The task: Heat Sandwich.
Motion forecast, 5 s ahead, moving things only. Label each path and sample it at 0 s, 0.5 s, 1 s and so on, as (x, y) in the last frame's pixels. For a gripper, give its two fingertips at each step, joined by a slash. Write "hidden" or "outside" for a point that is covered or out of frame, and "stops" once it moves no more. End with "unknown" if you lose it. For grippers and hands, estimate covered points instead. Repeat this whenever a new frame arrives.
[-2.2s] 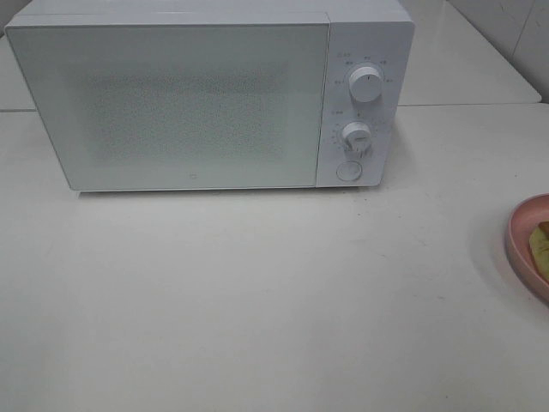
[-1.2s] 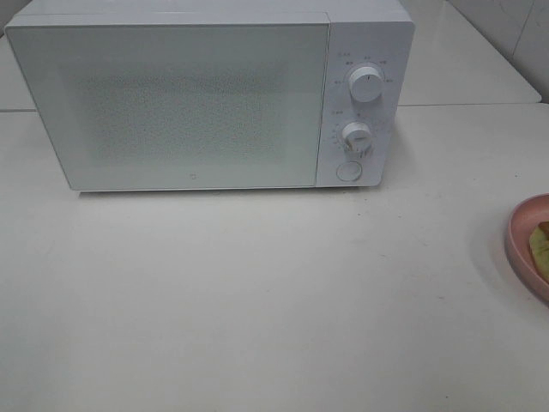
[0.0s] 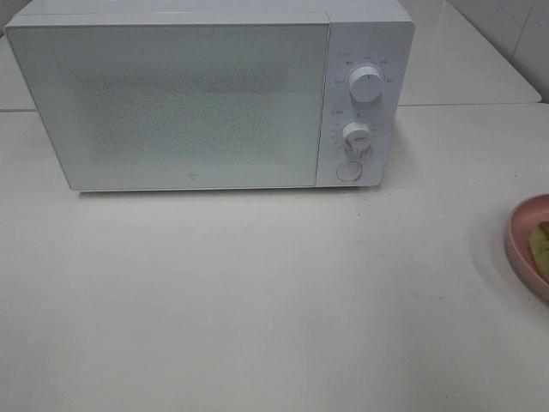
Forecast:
black robot gripper: outside outside (513, 94)/(508, 106) (501, 110)/(494, 122) (472, 132)/(465, 141) (432, 158)/(425, 163) (392, 184)/(385, 184) (396, 178)/(389, 176) (402, 185)/(397, 182) (407, 203)/(407, 197) (404, 220)/(404, 213)

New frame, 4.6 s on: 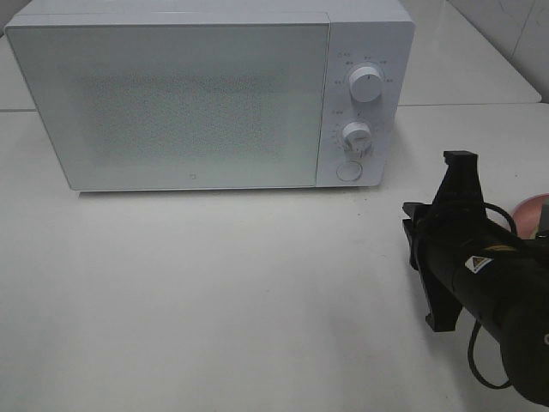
white microwave door: (180, 106) (180, 106) (180, 106) (180, 106) (180, 106) (180, 106) (180, 106) (180, 106) (166, 136) (136, 172) (101, 199)
black robot gripper: (407, 212)/(407, 205) (403, 222)/(403, 215) (390, 192)/(390, 185) (373, 186)/(373, 179) (359, 179)/(359, 172) (351, 176)/(351, 169) (348, 175)/(348, 168) stops

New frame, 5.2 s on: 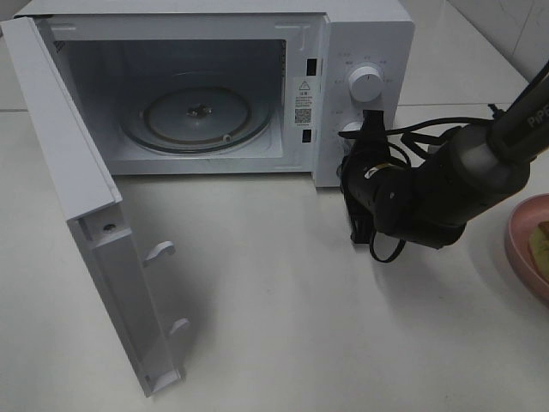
black robot gripper: (349, 169)/(349, 162) (355, 165)/(355, 158) (372, 193)/(372, 187) (368, 224)/(364, 219) (312, 205)/(306, 203) (348, 267)/(339, 264) (441, 229)/(422, 242) (508, 209)/(481, 232) (538, 215)/(503, 240) (532, 245)/(492, 264) (527, 262)/(484, 282)

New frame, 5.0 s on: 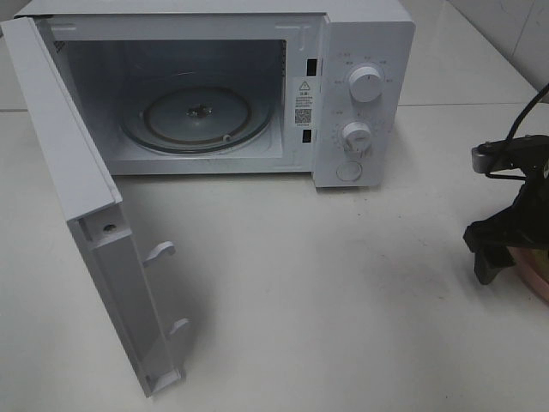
pink plate with sandwich: (547, 251) (547, 251) (547, 252) (547, 254) (547, 256) (547, 256) hidden hidden (542, 233) (522, 227) (489, 223)
black robot gripper: (527, 262)/(484, 282) (524, 270)/(479, 292) (523, 272)/(491, 289) (522, 274)/(503, 286) (522, 276)/(516, 282) (545, 278)/(539, 284) (544, 281)/(538, 288) (546, 276)/(540, 283) (515, 276)/(509, 286) (491, 275)/(485, 286) (470, 280)/(464, 290)

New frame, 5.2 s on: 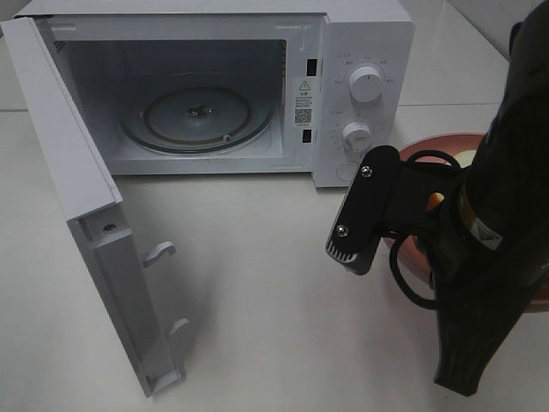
pink plate with sandwich: (476, 221) (433, 207) (387, 199) (362, 205) (344, 207) (338, 205) (335, 197) (310, 192) (271, 177) (236, 158) (219, 150)
black robot gripper: (462, 282)/(456, 292) (432, 283)/(426, 295) (415, 280)/(410, 294) (396, 281)/(392, 296) (407, 273)/(405, 287) (410, 256)/(409, 269) (410, 242)/(408, 254) (384, 236)/(383, 248) (341, 219)/(339, 231) (299, 198)/(297, 208) (275, 187)/(274, 197)

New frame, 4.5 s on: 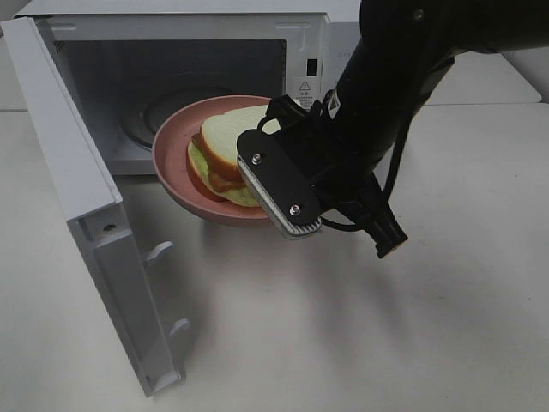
pink plate with sandwich: (238, 159) (220, 151) (206, 140) (198, 128) (193, 119) (190, 113) (182, 100) (184, 105) (185, 112) stops
black robot gripper: (300, 198)/(298, 209) (276, 188)/(275, 198) (257, 174)/(256, 184) (240, 159)/(239, 168) (226, 151)/(225, 159) (217, 146)/(216, 155) (207, 136)/(206, 145) (207, 139)/(207, 150) (207, 144)/(207, 157) (205, 142)/(206, 164) (206, 140)/(208, 168)

